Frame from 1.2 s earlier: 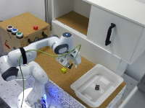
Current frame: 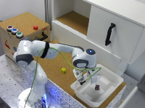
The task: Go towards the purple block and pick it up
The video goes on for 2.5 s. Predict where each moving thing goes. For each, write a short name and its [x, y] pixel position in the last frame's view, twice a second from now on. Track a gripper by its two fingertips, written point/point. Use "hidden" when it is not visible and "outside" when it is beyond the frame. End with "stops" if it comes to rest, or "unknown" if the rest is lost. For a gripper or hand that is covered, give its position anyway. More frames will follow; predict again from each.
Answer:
gripper: [92, 81]/[89, 74] [95, 85]/[94, 78] [96, 88]/[96, 81] [98, 90]/[97, 82] [99, 89]/[99, 83] [100, 86]/[99, 83]

